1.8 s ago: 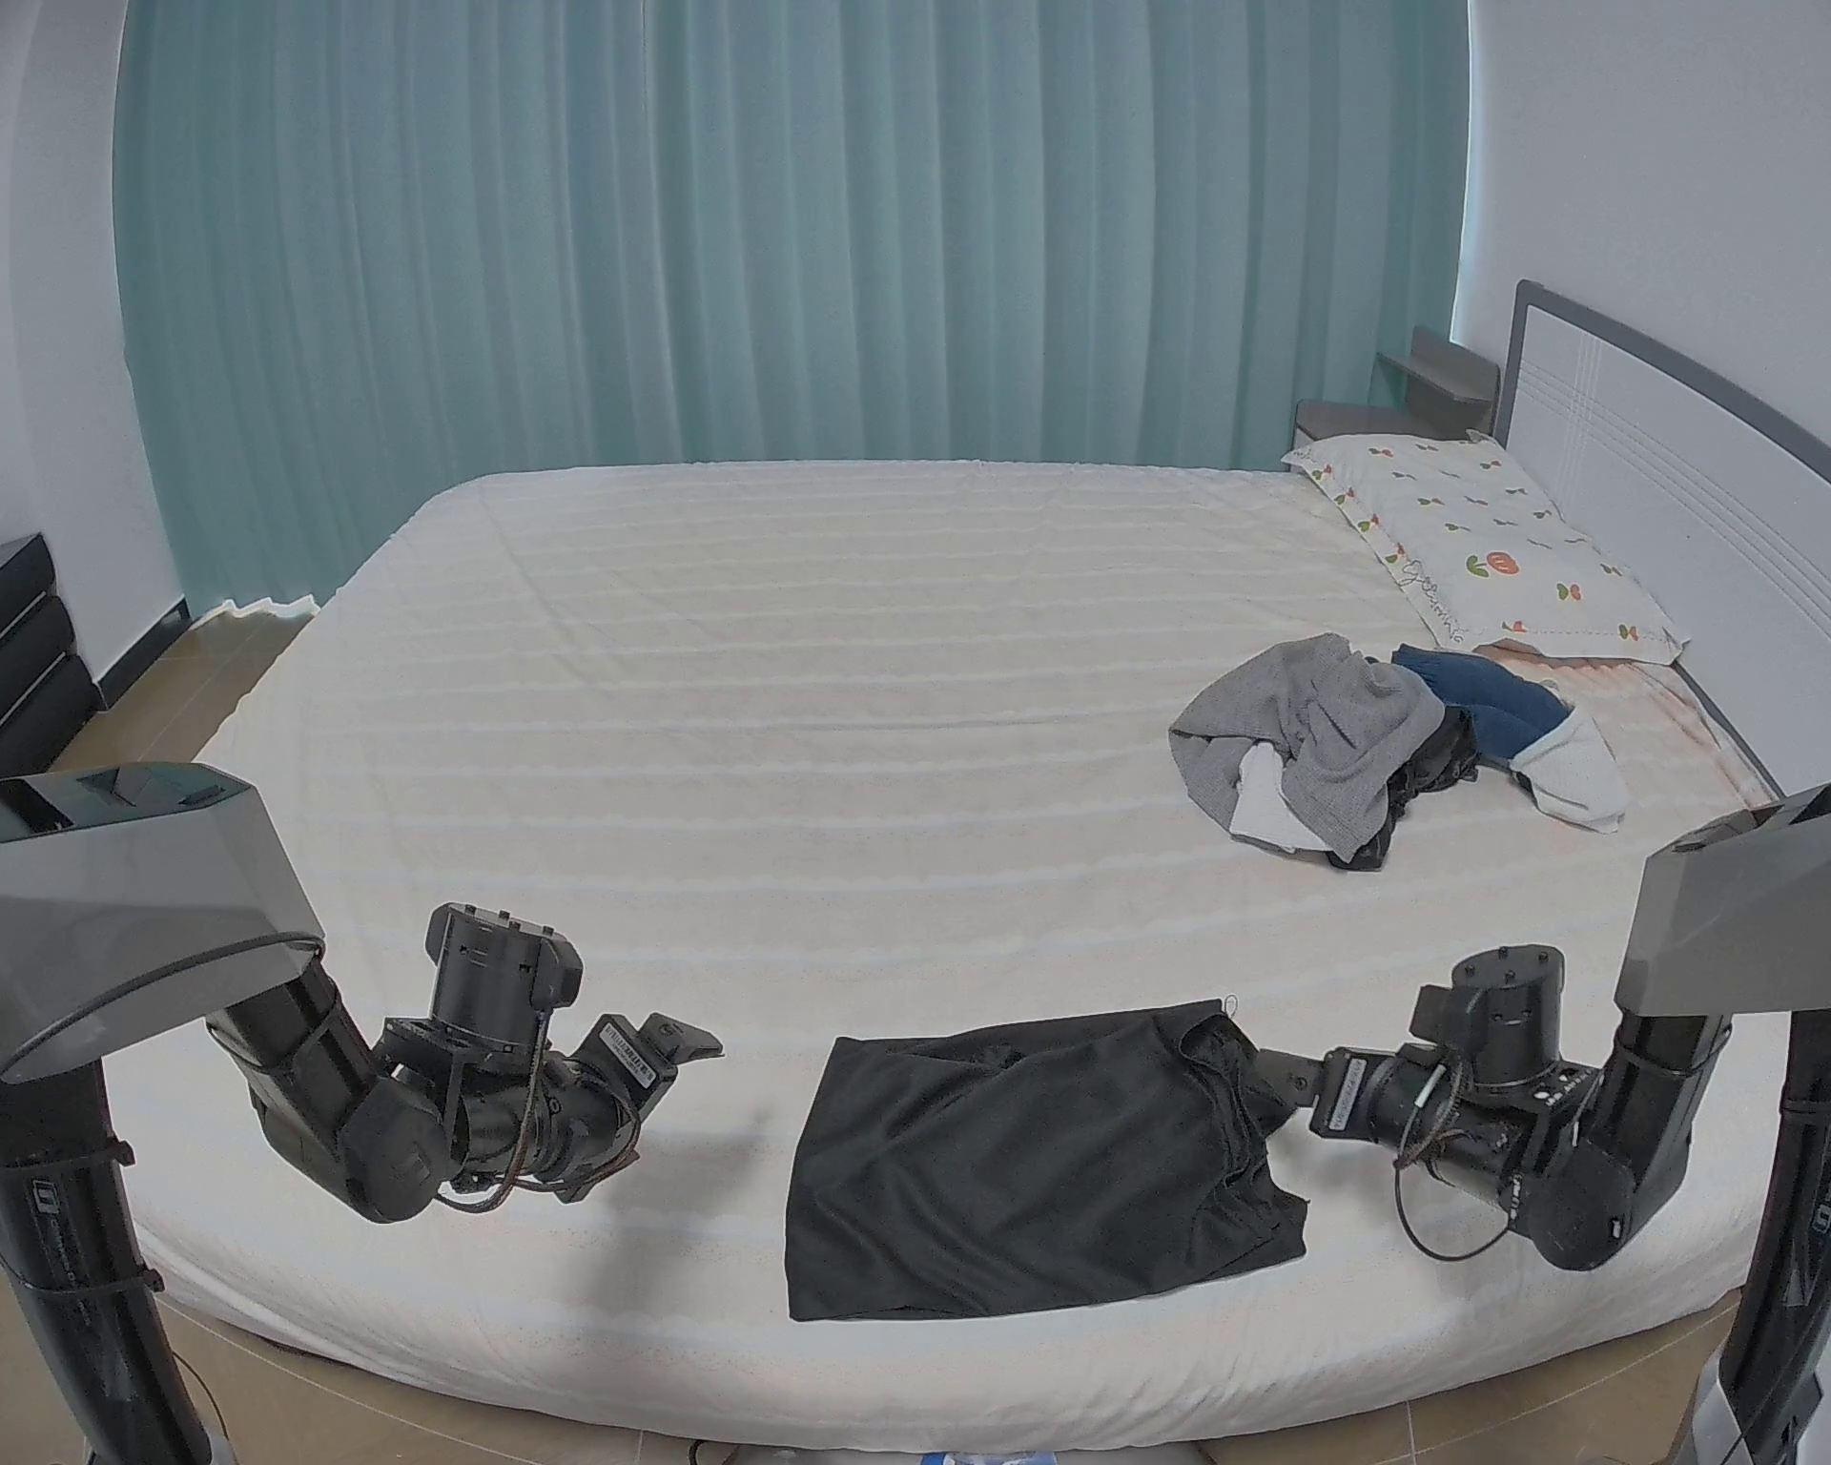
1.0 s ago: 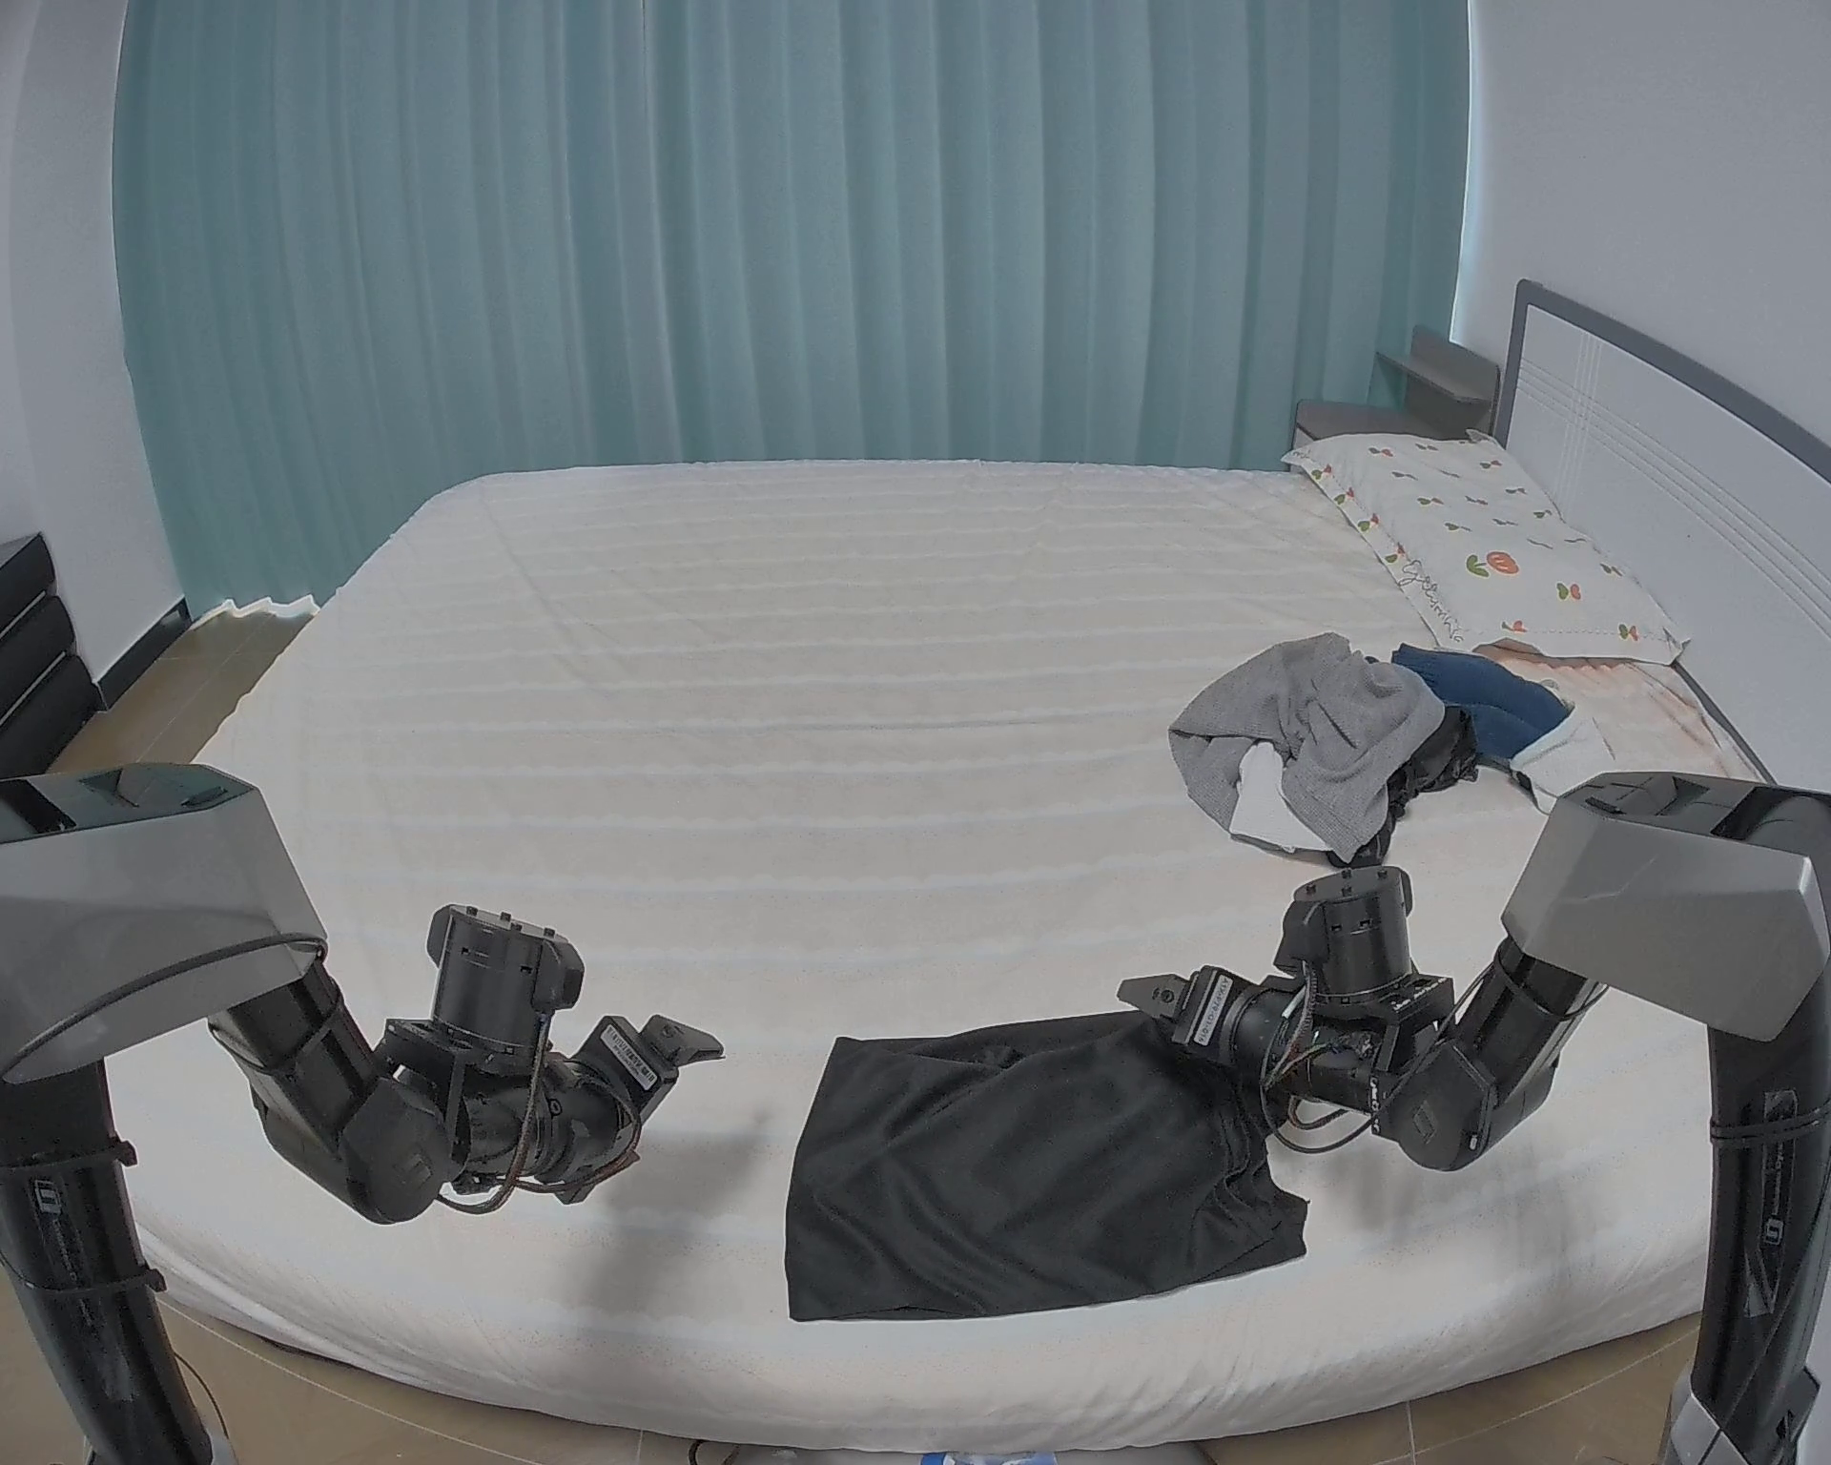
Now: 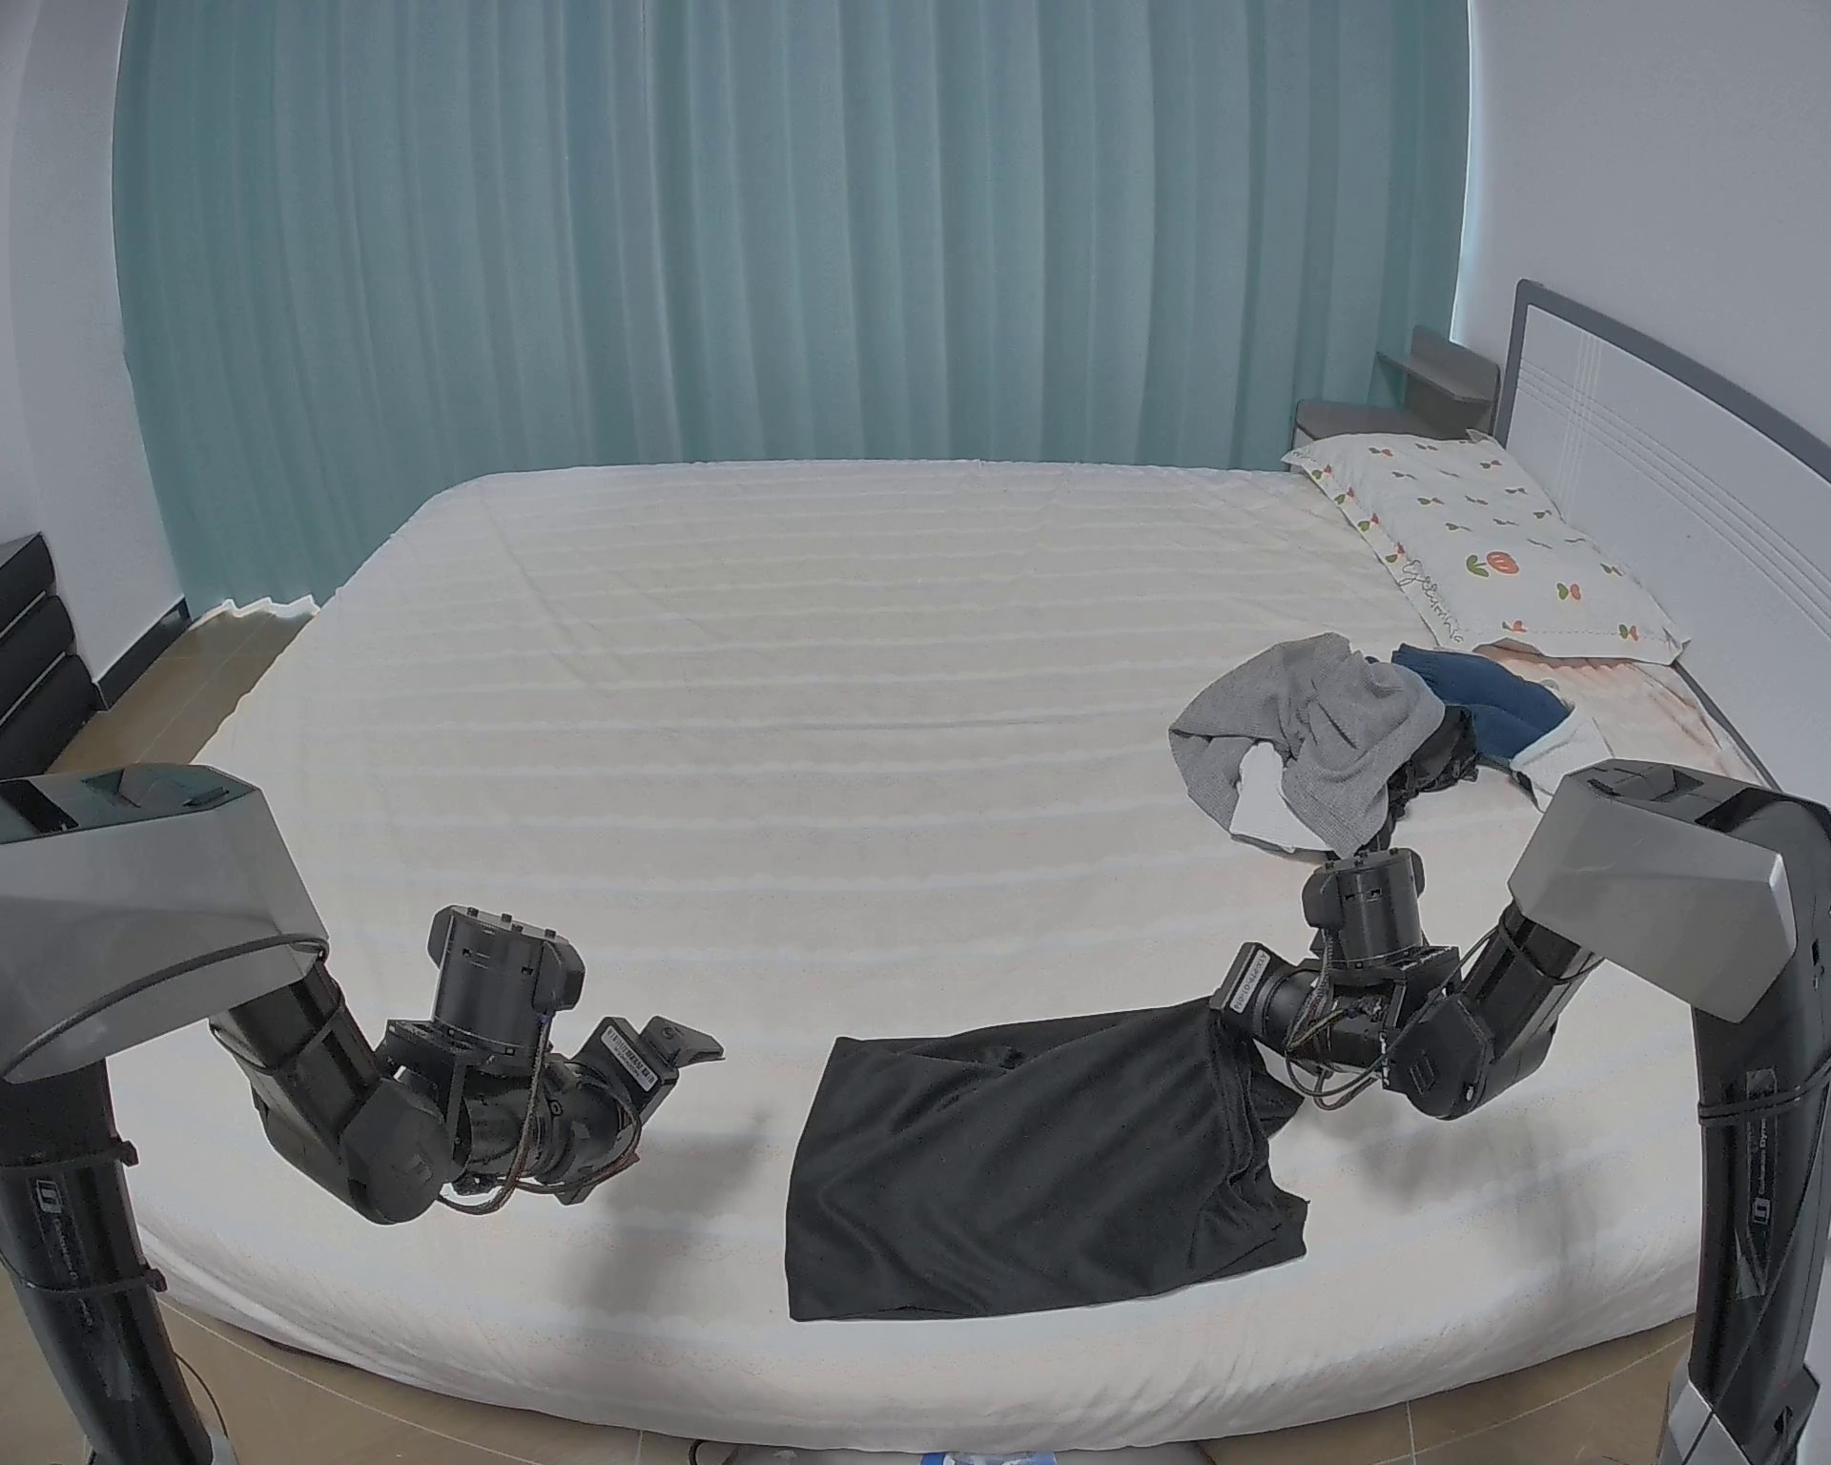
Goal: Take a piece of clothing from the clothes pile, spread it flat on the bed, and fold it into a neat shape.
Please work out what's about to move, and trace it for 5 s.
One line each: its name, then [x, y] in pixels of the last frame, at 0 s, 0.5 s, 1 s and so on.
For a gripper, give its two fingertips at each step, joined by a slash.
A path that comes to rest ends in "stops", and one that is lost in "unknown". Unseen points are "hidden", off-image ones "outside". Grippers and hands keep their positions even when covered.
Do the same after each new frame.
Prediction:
black garment: [1033, 1165] [1033, 1144] [1033, 1126] [1031, 1120] [1034, 1117] stops
robot's right gripper: [1218, 979]/[1241, 994] [1216, 1009]/[1301, 1067] [1217, 1071]/[1303, 1106] [1201, 1125]/[1245, 1134] [1271, 1152]/[1277, 1152] [1252, 1103]/[1341, 1121] [1207, 948]/[1290, 986] [1169, 939]/[1235, 978] [1223, 948]/[1227, 951] [1246, 951]/[1250, 955] [1236, 941]/[1274, 975]

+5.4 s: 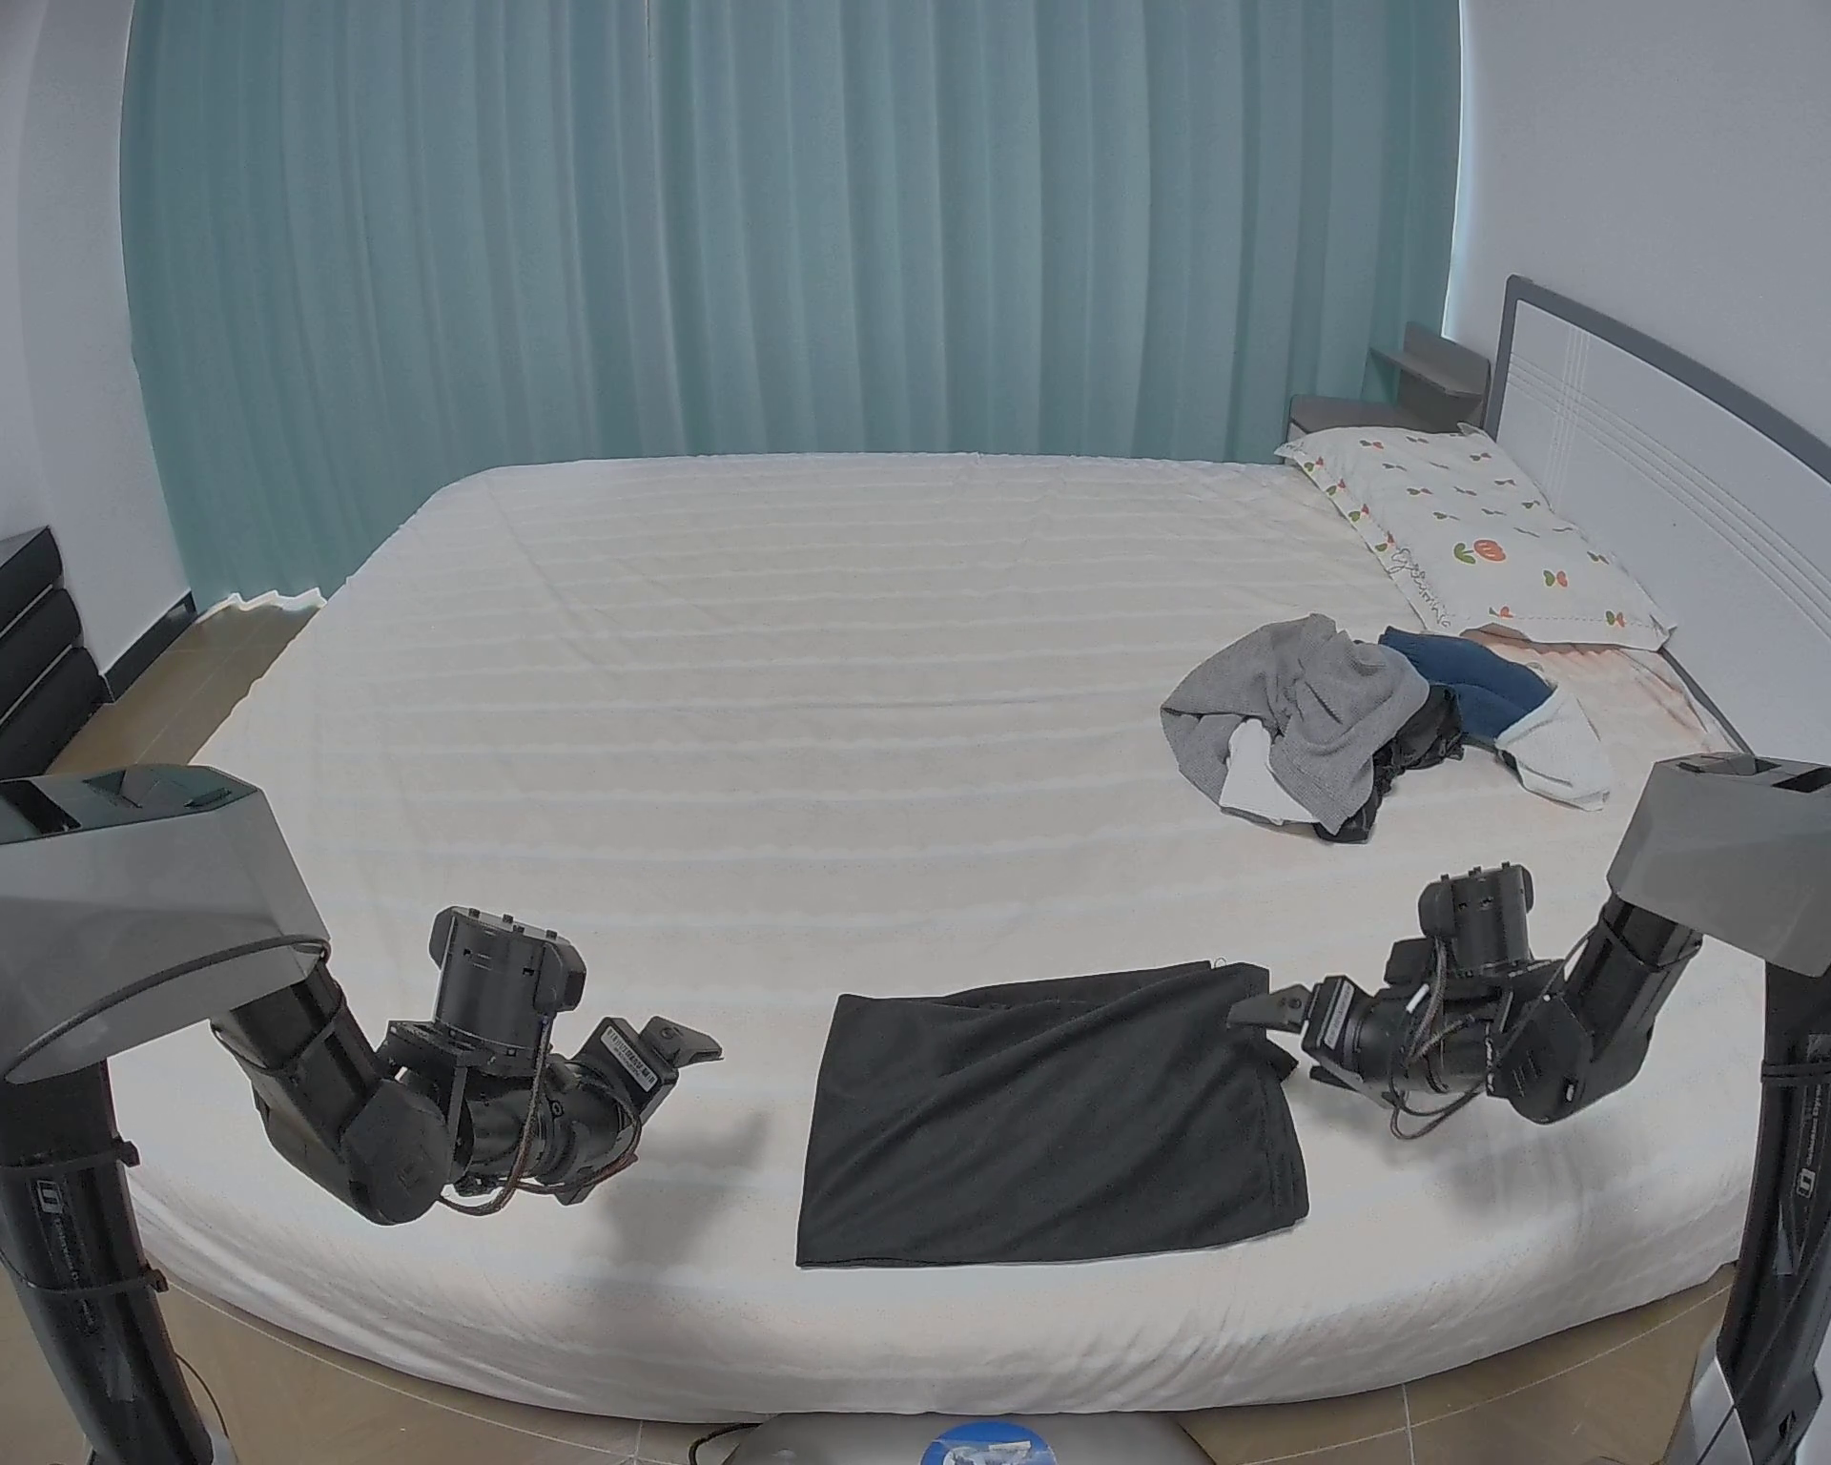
black garment: [1047, 1119] [1047, 1119] [1050, 1122] [1056, 1124] [1059, 1125] [1043, 1125] [958, 1129] [937, 1137] stops
robot's left gripper: [632, 1154]/[714, 1054] [632, 1154]/[714, 1054] [632, 1155]/[714, 1055] [633, 1155]/[715, 1055] [633, 1154]/[714, 1053] [662, 1159]/[748, 1059] [669, 1092]/[751, 991] [675, 1037]/[773, 972] [716, 1031]/[767, 998] [721, 1012]/[727, 1008] [721, 1018]/[727, 1014]
robot's right gripper: [1238, 1016]/[1317, 1070] [1247, 1161]/[1294, 1175] [1292, 1194]/[1297, 1195] [1308, 1205]/[1313, 1206] [1276, 1129]/[1356, 1173] [1310, 1065]/[1367, 1139] [1295, 1076]/[1353, 1148] [1274, 1115]/[1335, 1180] [1270, 1123]/[1333, 1187] [1216, 1173]/[1299, 1212] [1134, 1209]/[1228, 1230]

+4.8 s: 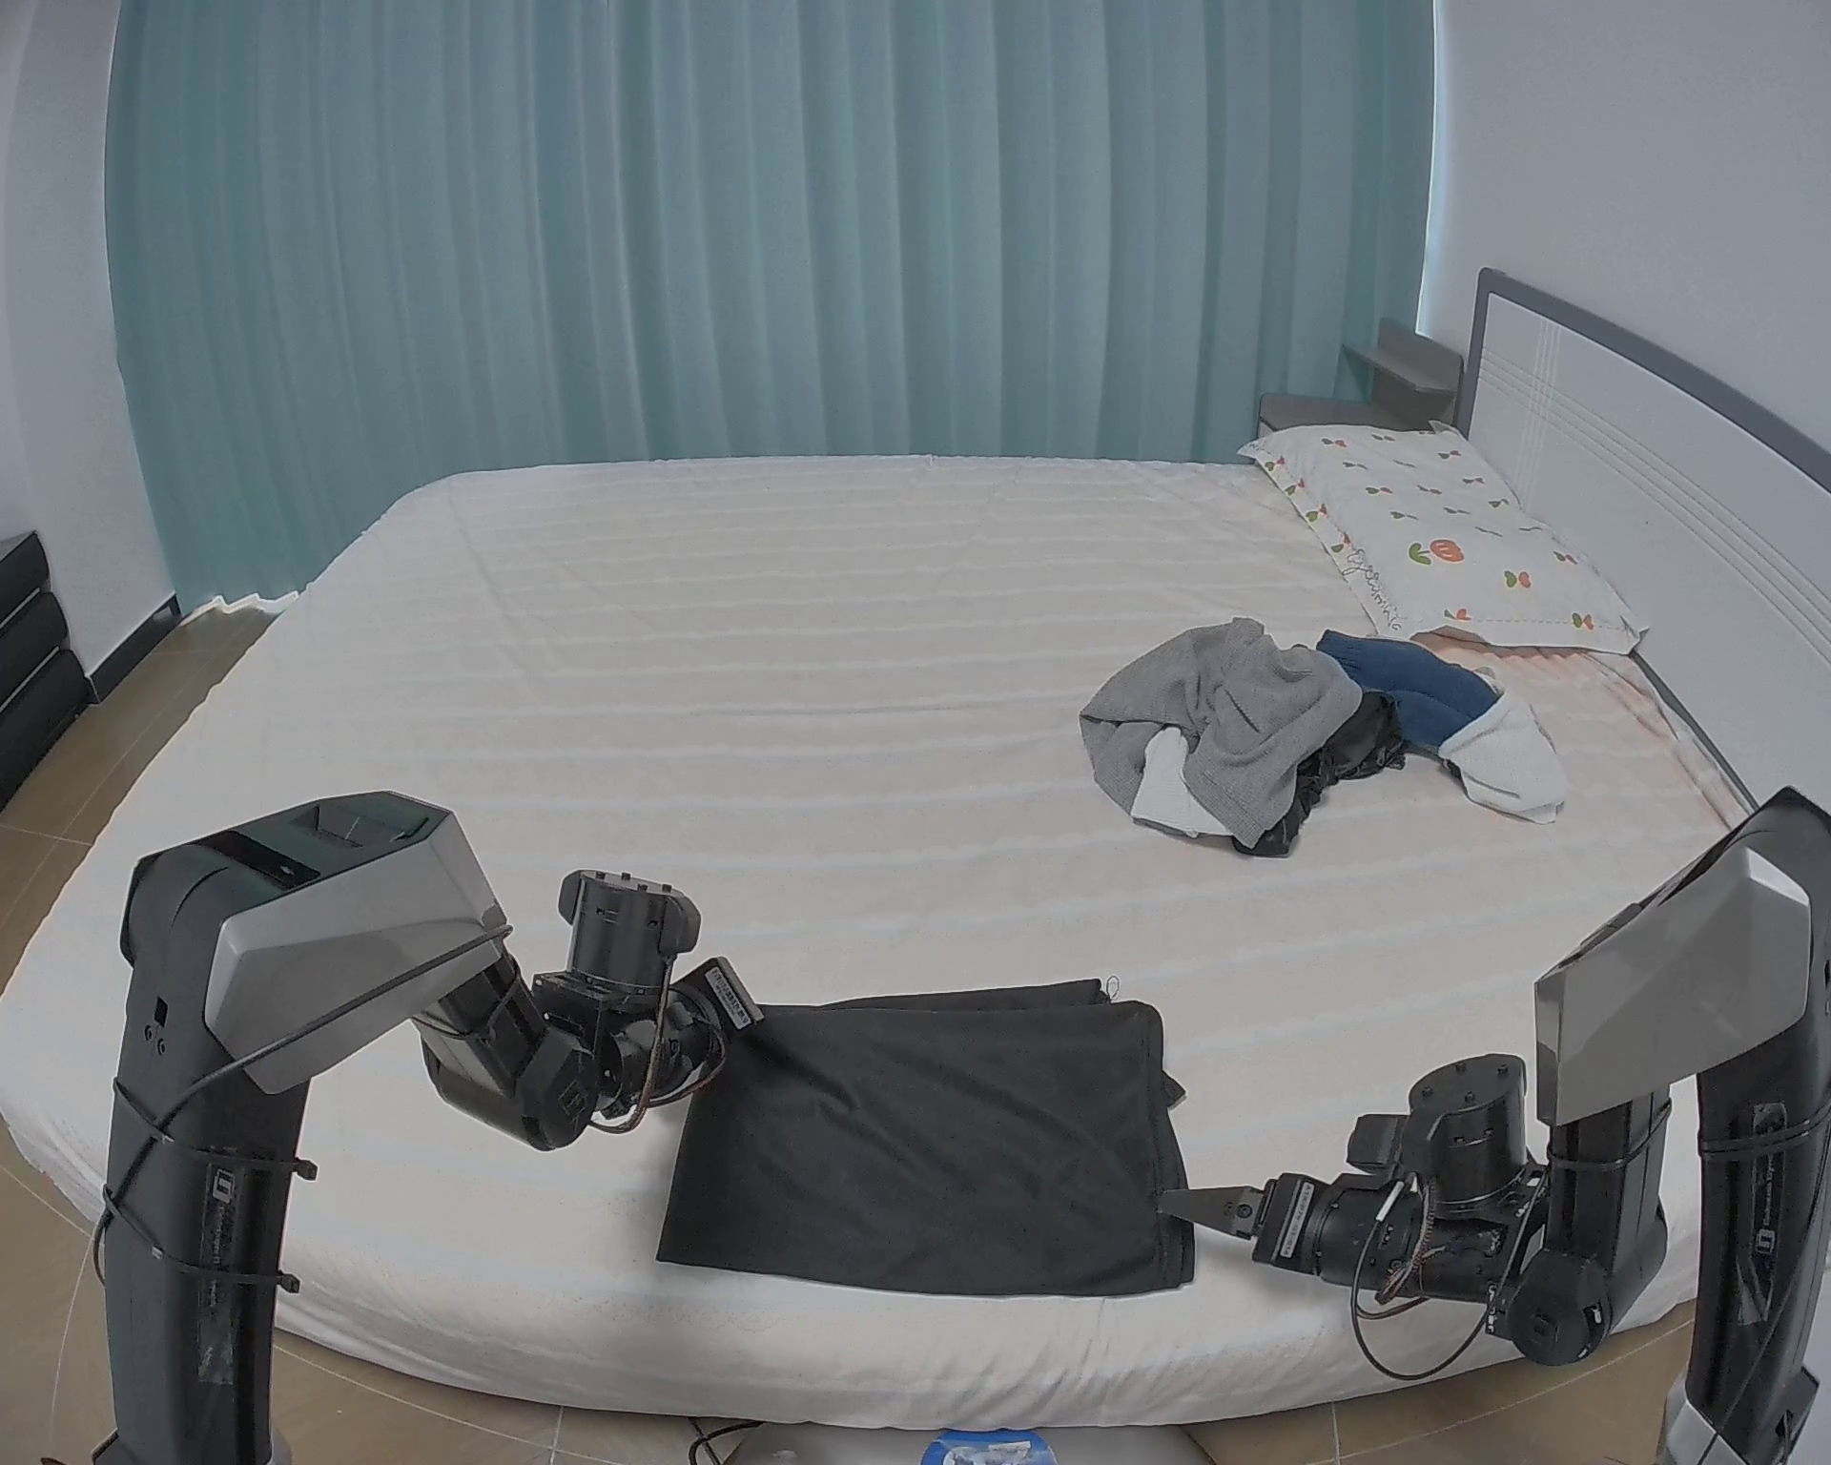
robot's left gripper: [720, 1015]/[726, 1012] [722, 1019]/[728, 1015] [722, 1020]/[728, 1016] [677, 1048]/[773, 985] [661, 1035]/[747, 957] [647, 1027]/[729, 945] [647, 1027]/[729, 945] [647, 1028]/[729, 946] [658, 1062]/[748, 988] [676, 1094]/[782, 1051] [707, 1113]/[817, 1079]
robot's right gripper: [1162, 1187]/[1251, 1215] [1119, 1234]/[1208, 1246] [1176, 1238]/[1182, 1239] [1138, 1207]/[1224, 1217] [1123, 1008]/[1214, 1047] [1097, 977]/[1184, 1023] [1158, 975]/[1163, 978] [1167, 962]/[1173, 967] [1178, 933]/[1255, 1002] [1285, 941]/[1337, 1030] [1285, 1006]/[1337, 1093]

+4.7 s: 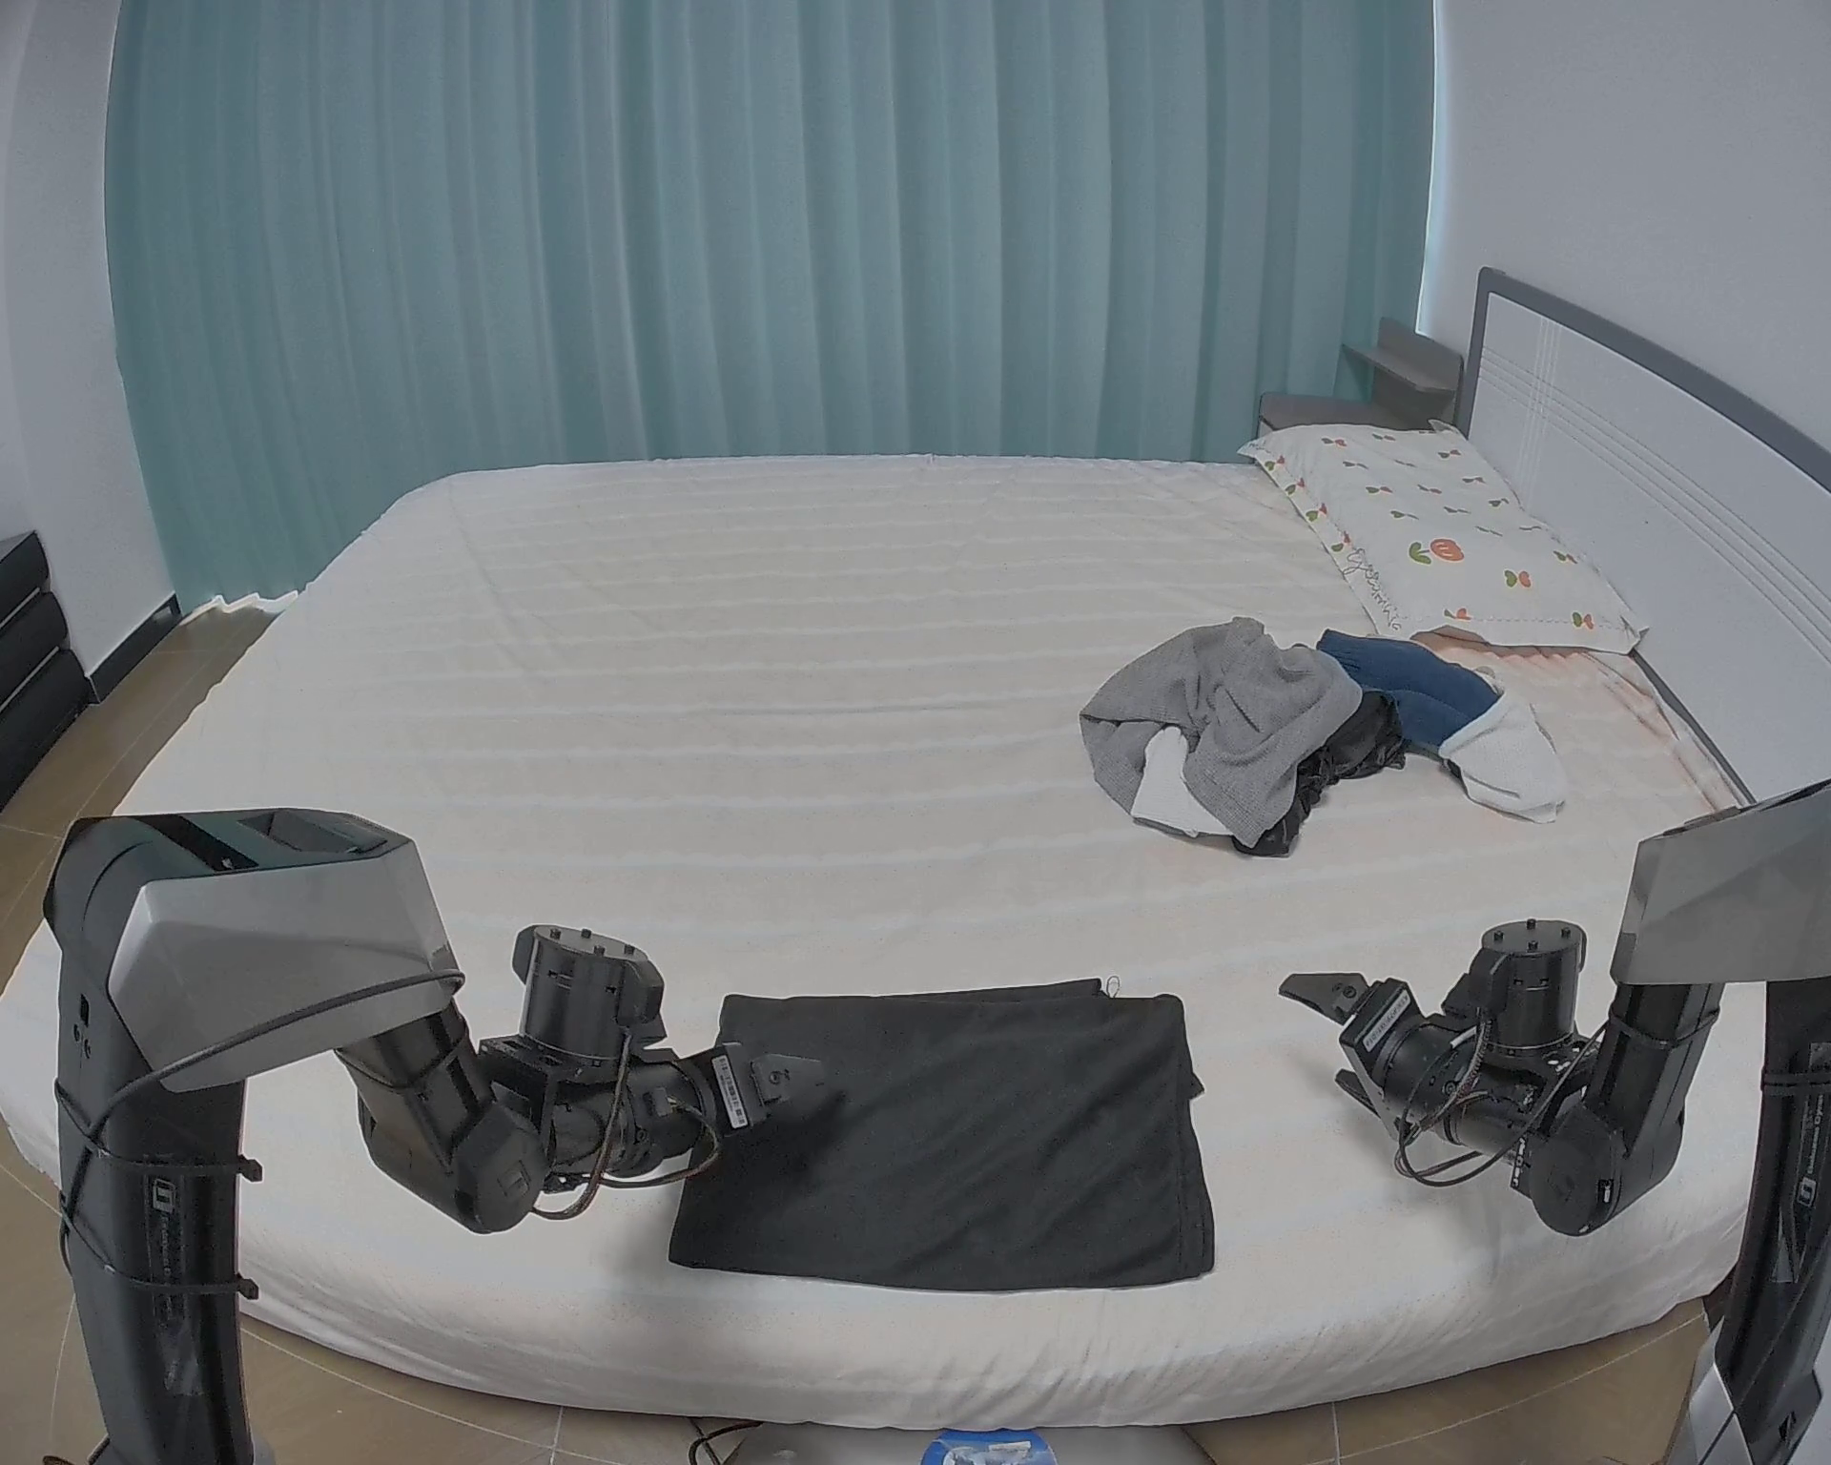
robot's left gripper: [703, 1110]/[813, 1075] [700, 1114]/[811, 1080] [704, 1117]/[802, 1088] [728, 1108]/[736, 1106] [727, 1101]/[735, 1098] [725, 1101]/[732, 1097] [726, 1109]/[734, 1106] [723, 1117]/[731, 1114] [721, 1122]/[730, 1119] [727, 1127]/[735, 1124] [713, 1147]/[770, 1125]
robot's right gripper: [1294, 979]/[1344, 1068] [1283, 1012]/[1336, 1098] [1280, 1016]/[1333, 1103] [1280, 1020]/[1333, 1106] [1281, 1020]/[1333, 1107] [1281, 1021]/[1333, 1107] [1247, 1026]/[1304, 1110] stops

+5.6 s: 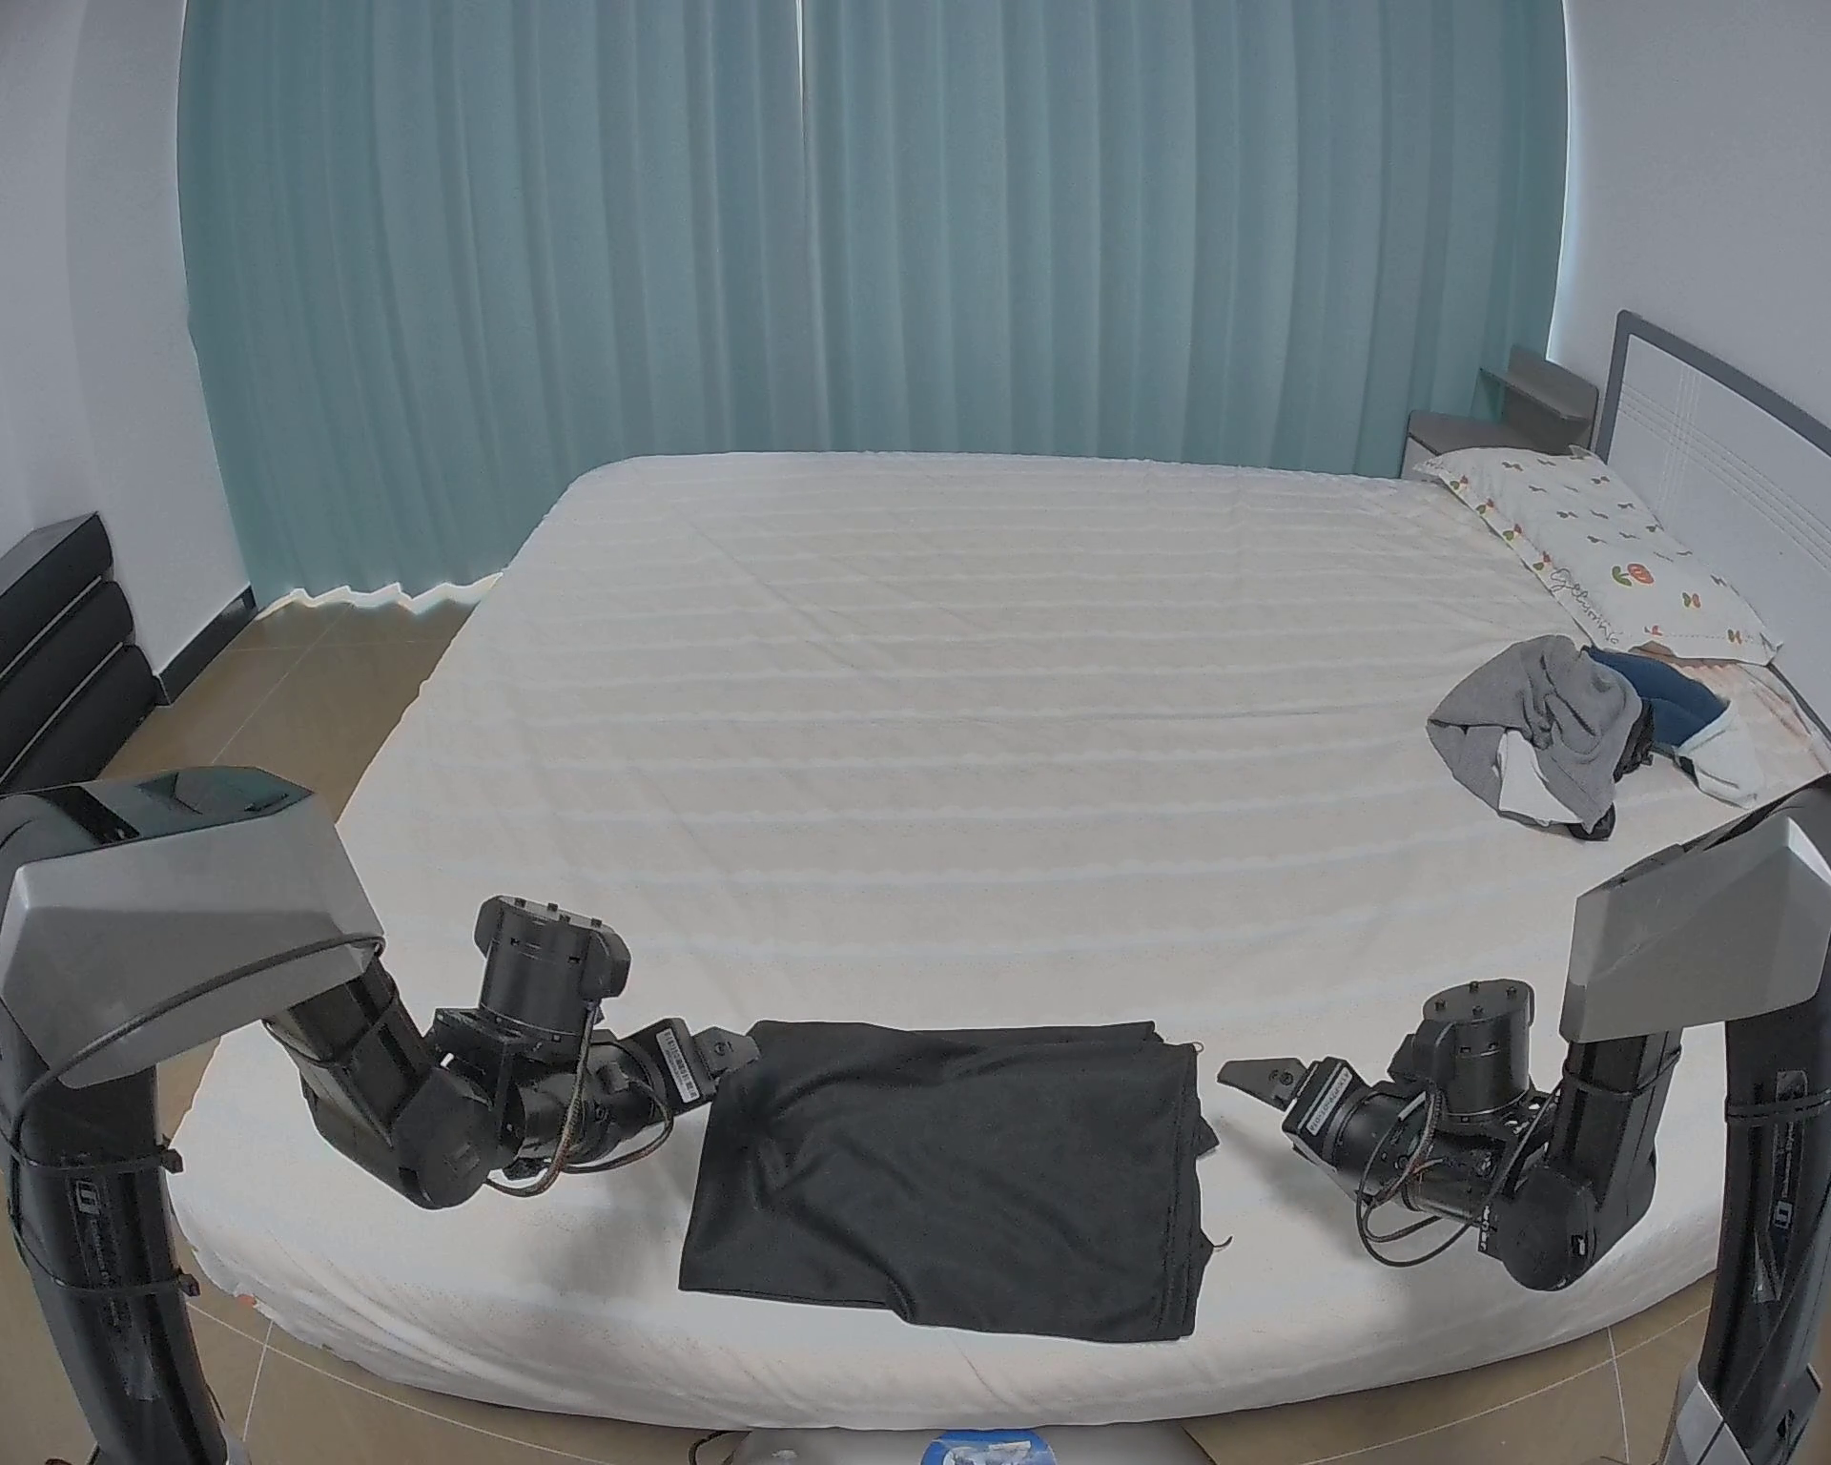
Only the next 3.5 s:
robot's left gripper: [629, 1097]/[743, 1046] [559, 1016]/[676, 955] [347, 907]/[469, 843] [105, 916]/[226, 878] outside outside [63, 1144]/[187, 1256] [93, 1216]/[225, 1283]
robot's right gripper: [1238, 1060]/[1310, 1130] [1343, 1005]/[1426, 1062] [1544, 952]/[1629, 975] [1677, 1134]/[1763, 1098] [1779, 1160]/outside [1731, 1225]/[1823, 1175] [1708, 1249]/[1801, 1175] [1710, 1243]/[1817, 1156]

